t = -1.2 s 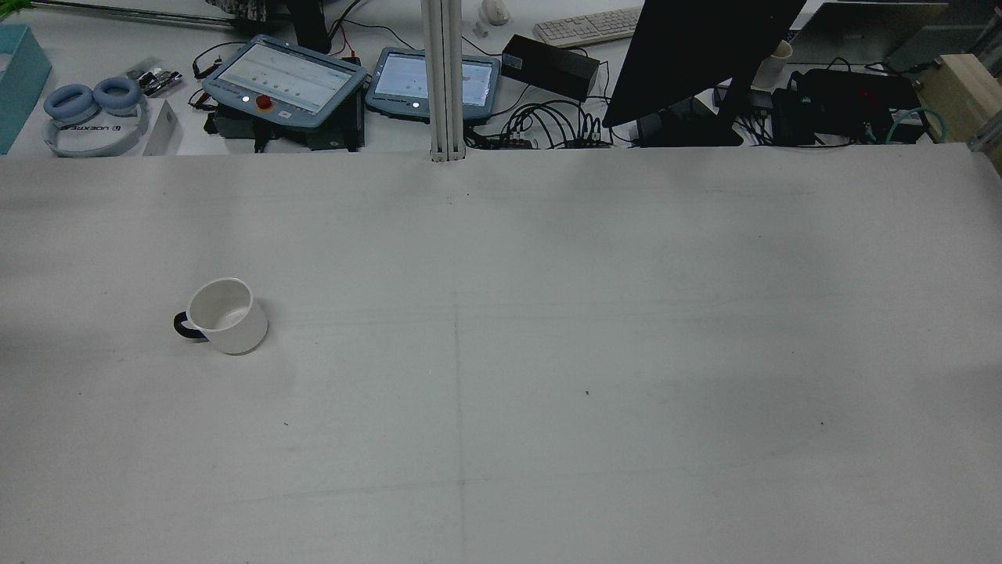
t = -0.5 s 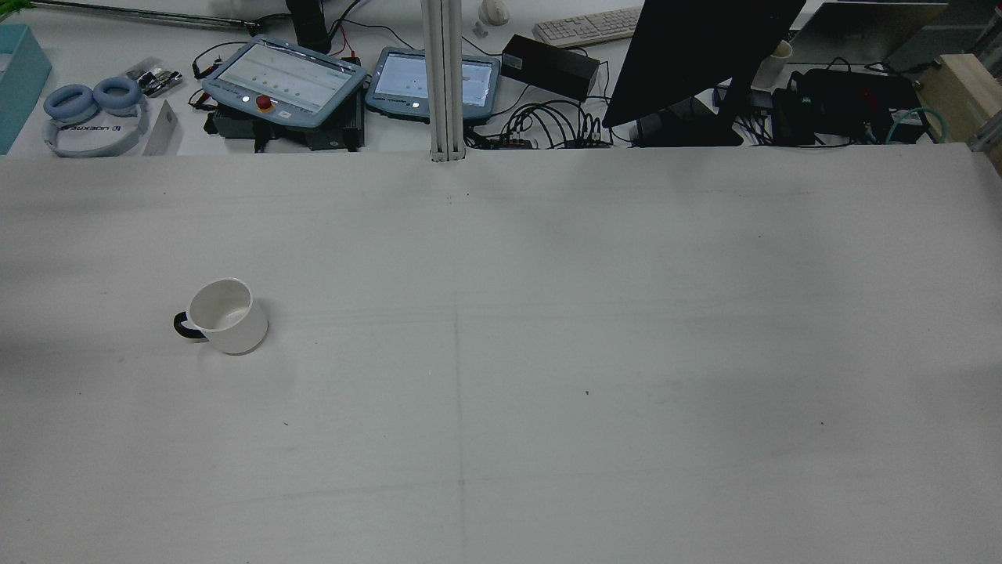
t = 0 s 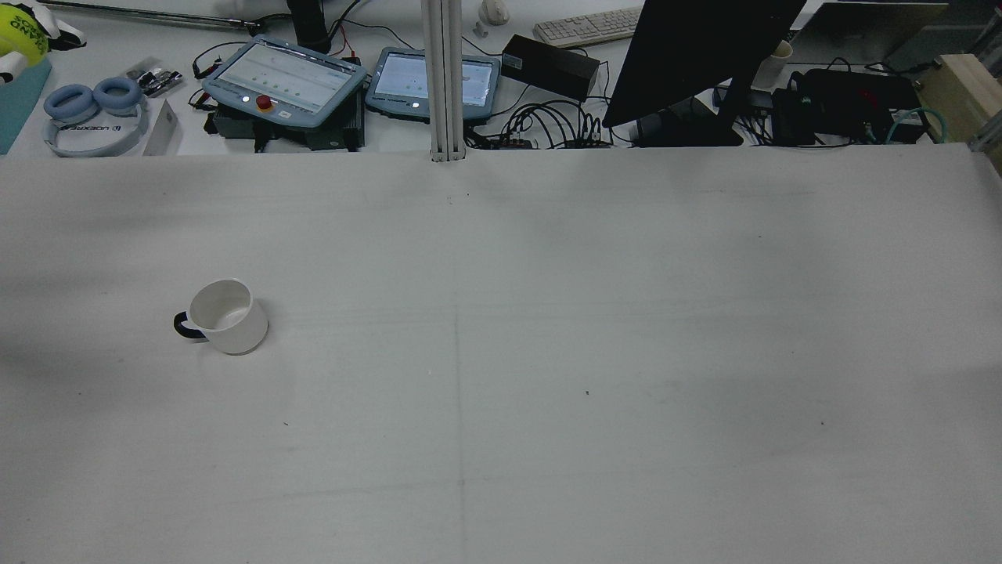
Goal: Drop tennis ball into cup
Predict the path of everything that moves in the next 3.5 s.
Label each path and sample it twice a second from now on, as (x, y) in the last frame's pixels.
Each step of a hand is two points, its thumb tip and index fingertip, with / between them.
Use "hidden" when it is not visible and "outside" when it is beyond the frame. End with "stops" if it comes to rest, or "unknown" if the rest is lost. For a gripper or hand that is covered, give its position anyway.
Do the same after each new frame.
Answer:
yellow tennis ball: (16, 34) (119, 164) (167, 218) (197, 246) (222, 276) (234, 301) (228, 315) (225, 315)
five-fingered robot hand: (20, 60)/(55, 0) (125, 186)/(163, 97) (171, 240)/(215, 155) (202, 268)/(250, 182) (240, 293)/(274, 194) (220, 270)/(249, 178) (139, 209)/(159, 118) (53, 147)/(64, 55)

